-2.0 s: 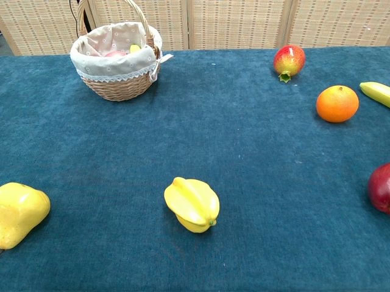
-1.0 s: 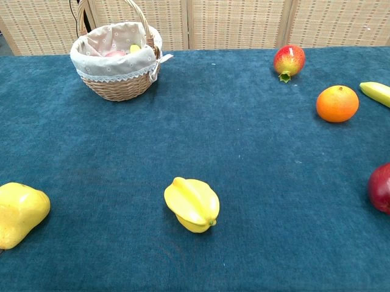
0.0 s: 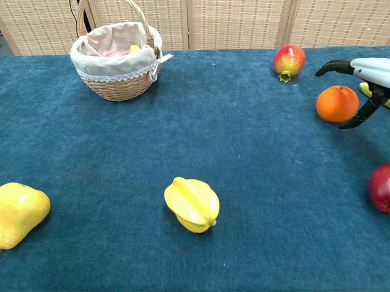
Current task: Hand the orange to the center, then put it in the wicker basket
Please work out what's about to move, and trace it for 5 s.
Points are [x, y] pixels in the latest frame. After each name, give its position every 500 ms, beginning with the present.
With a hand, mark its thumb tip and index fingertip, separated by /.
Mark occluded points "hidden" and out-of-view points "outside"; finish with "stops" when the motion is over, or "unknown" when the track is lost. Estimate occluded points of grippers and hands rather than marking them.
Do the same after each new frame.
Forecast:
orange: [337, 104] [346, 109] [338, 105] [283, 113] [226, 127] [186, 128] [180, 126] [175, 128] stops
right robot hand: [339, 127]/[316, 75] [329, 126]/[323, 97] [317, 121]/[316, 97] [263, 133]/[259, 106] [207, 147]/[203, 120] [166, 145]/[165, 121] [160, 143]/[158, 119] [172, 142]/[161, 109] [220, 114]/[195, 67] [308, 102]/[278, 49] outside

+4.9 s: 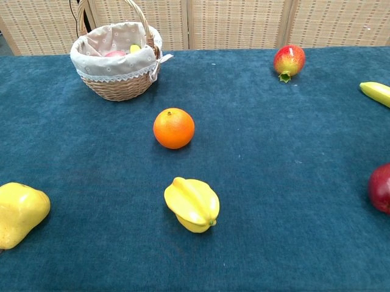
orange: [174, 128] [174, 128] [174, 128] [174, 128] [172, 130] [164, 127] [118, 82] [60, 45] [49, 28] [83, 20] [114, 51]
yellow pear: [17, 214] [17, 214] [17, 214] [16, 212] [15, 206] [16, 202] [17, 213] stops
left robot hand: outside outside [104, 141]/[123, 61] [141, 160]/[159, 88] [155, 158]/[167, 102] [151, 144]/[157, 106] [104, 102]/[110, 58] [44, 65]/[52, 18] [35, 44]/[44, 3] [69, 32]/[80, 0] [89, 44]/[107, 3]

